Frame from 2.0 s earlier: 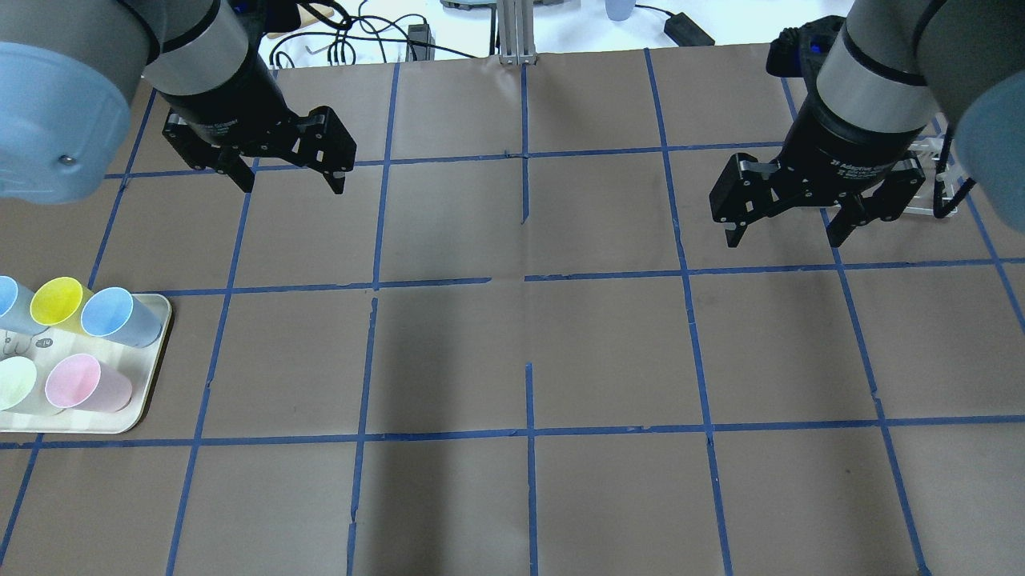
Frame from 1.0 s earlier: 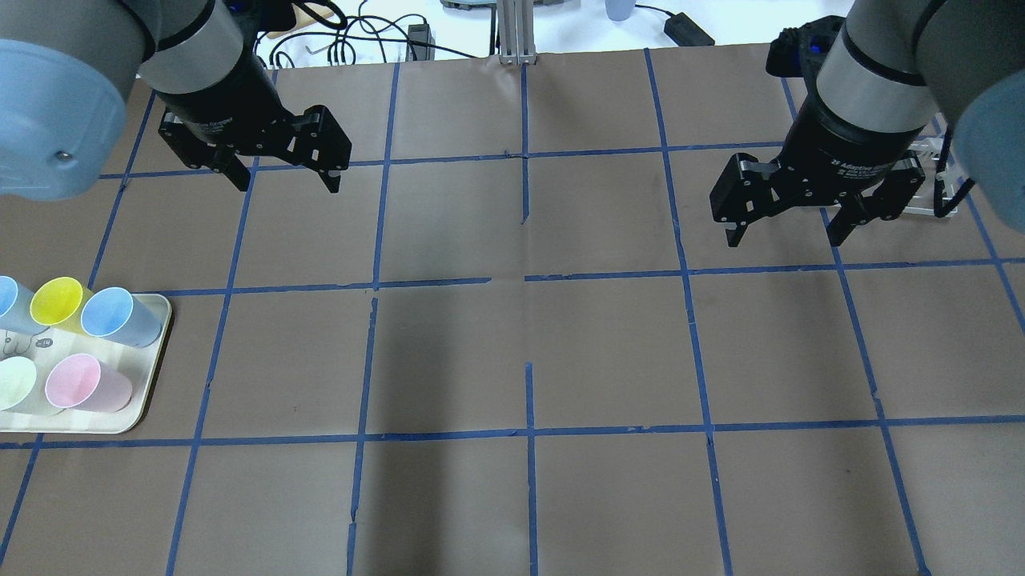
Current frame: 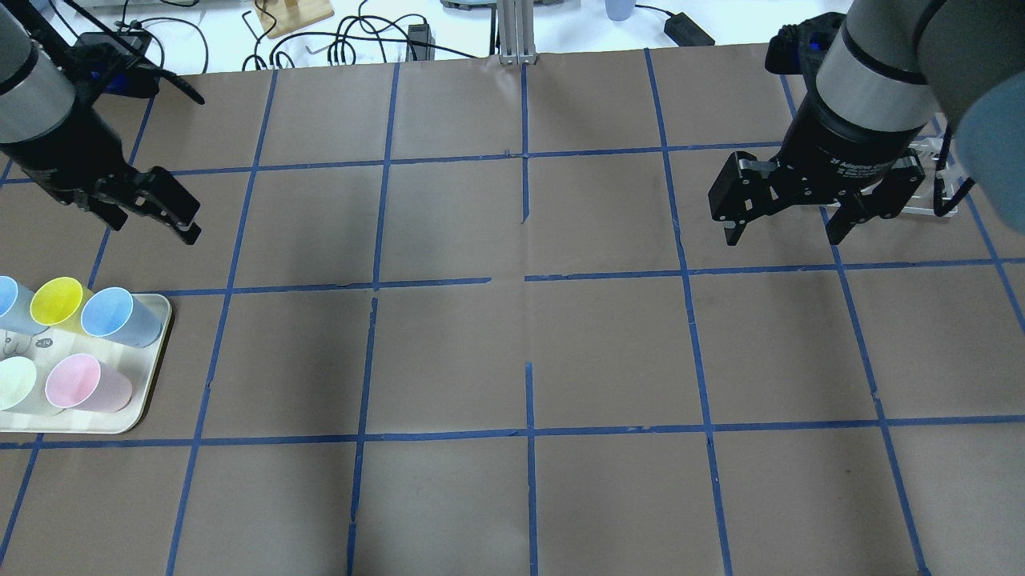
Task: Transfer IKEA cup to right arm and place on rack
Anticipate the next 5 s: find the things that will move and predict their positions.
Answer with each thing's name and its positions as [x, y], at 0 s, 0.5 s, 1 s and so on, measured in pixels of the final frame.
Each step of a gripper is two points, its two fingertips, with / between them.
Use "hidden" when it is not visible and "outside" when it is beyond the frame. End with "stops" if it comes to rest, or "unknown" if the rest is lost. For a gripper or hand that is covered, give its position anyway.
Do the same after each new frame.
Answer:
white plastic cup: [24, 386] [24, 386] [24, 386] [24, 386] [24, 386] [24, 386] [24, 385] [24, 384] [26, 366] [29, 340] [59, 309]
robot's left gripper: [123, 226]/[192, 239] [59, 271]/[111, 295] [13, 304]/[49, 340] [10, 316]/[23, 359] outside/[1, 367] outside/[3, 386] [14, 352]/[17, 392] [19, 364]/[20, 378] [5, 356]/[6, 358] outside [28, 297]/[29, 297]
robot's right gripper: [733, 237]/[826, 237] [731, 239]/[823, 240] [697, 238]/[785, 244] [684, 228]/[769, 237] [607, 194]/[682, 219] [548, 160]/[614, 203] [516, 136]/[570, 191] [546, 108]/[581, 172] [542, 94]/[566, 164] [540, 93]/[553, 169] [543, 76]/[548, 156]

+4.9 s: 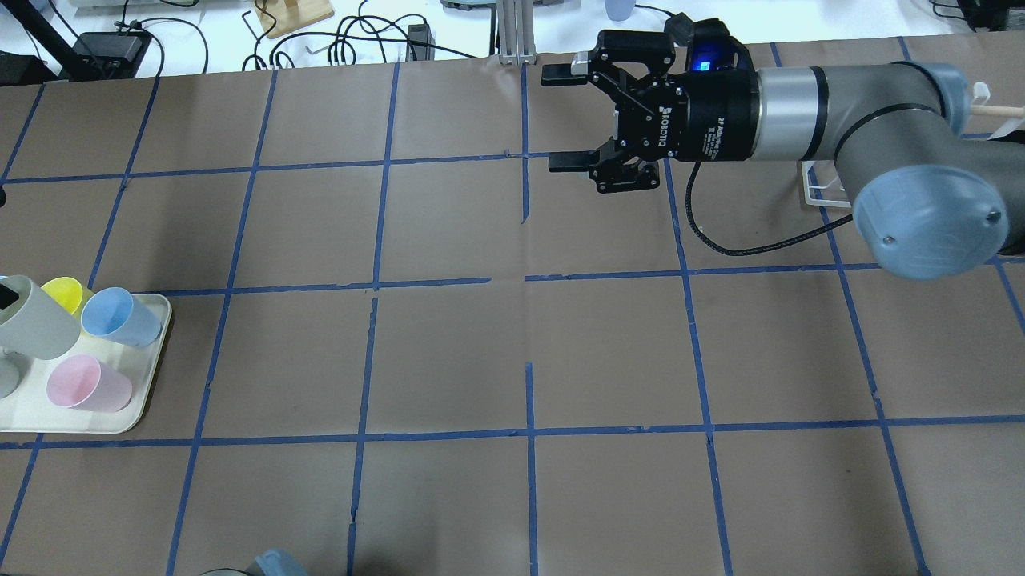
white plastic cup: [32, 320] [166, 264] [294, 203] [396, 145] [465, 120] [491, 123] [500, 125] [504, 126] [503, 122] stops
robot's left gripper: [7, 302]/[8, 303] [149, 263]/[149, 264] [283, 205]/[283, 205] [375, 163]/[375, 161] [455, 142]/[455, 141] [475, 145]/[475, 143] [486, 147]/[486, 146] stops
robot's right gripper: [542, 79]/[549, 159] [545, 71]/[547, 152] [546, 74]/[546, 154] [543, 80]/[542, 160] [533, 73]/[530, 156] [532, 58]/[527, 146] [527, 59]/[521, 142] [523, 63]/[518, 142] [526, 79]/[520, 161] stops

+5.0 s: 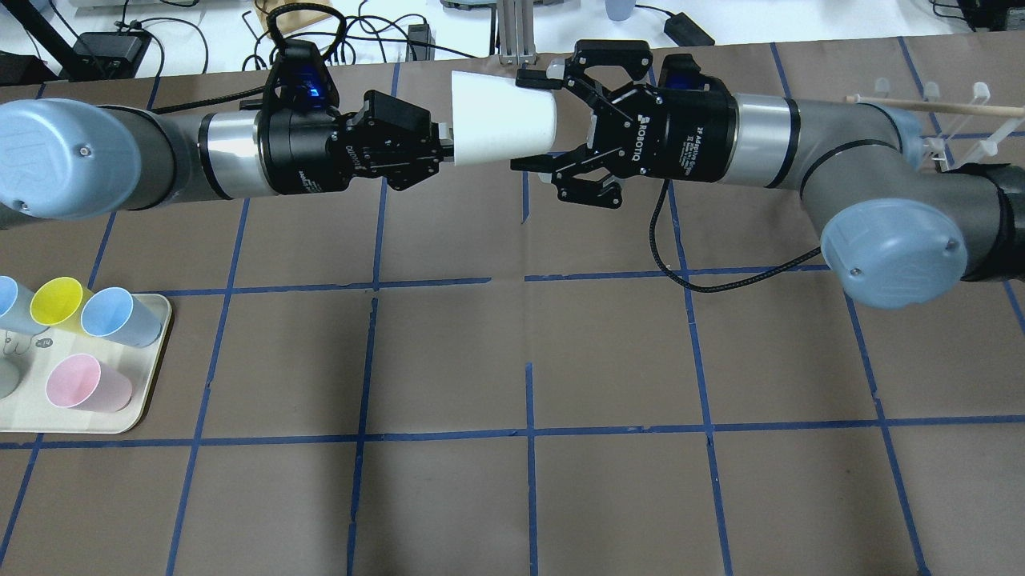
white plastic cup: [503, 117] [500, 120] [503, 118] [509, 99] [558, 96] [628, 133] [708, 162] [806, 166] [870, 156] [886, 147] [896, 143]
robot's left gripper: [487, 141]/[487, 140] [487, 142]/[487, 140] [481, 158]/[479, 123] [441, 177]/[440, 119] [381, 213]/[403, 163] [346, 232]/[409, 205] [291, 201]/[370, 195] [242, 184]/[325, 184] [234, 184]/[319, 177] [233, 196]/[319, 189] [237, 204]/[322, 197]
robot's right gripper: [518, 81]/[513, 158] [514, 85]/[510, 153] [516, 82]/[511, 150] [522, 61]/[517, 133] [567, 43]/[559, 114] [617, 92]/[630, 149] [696, 129]/[733, 168] [797, 156]/[849, 166] [859, 143]/[909, 139] [869, 136]/[917, 127] [886, 132]/[934, 123]

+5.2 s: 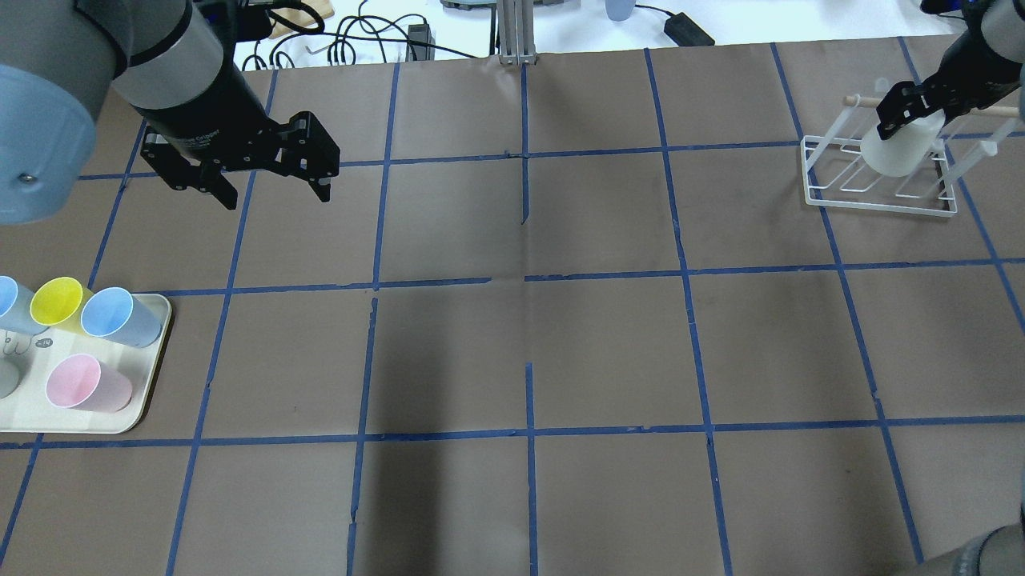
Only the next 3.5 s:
white plastic cup: [900, 142] [892, 150] [884, 158] [877, 166] stops
robot's right gripper: [886, 132]/[933, 124] [879, 136]/[925, 128] [870, 146]/[913, 139] [863, 155]/[905, 149] [863, 152]/[920, 144] [878, 150]/[946, 144] [814, 156]/[895, 159] [718, 191]/[804, 193]

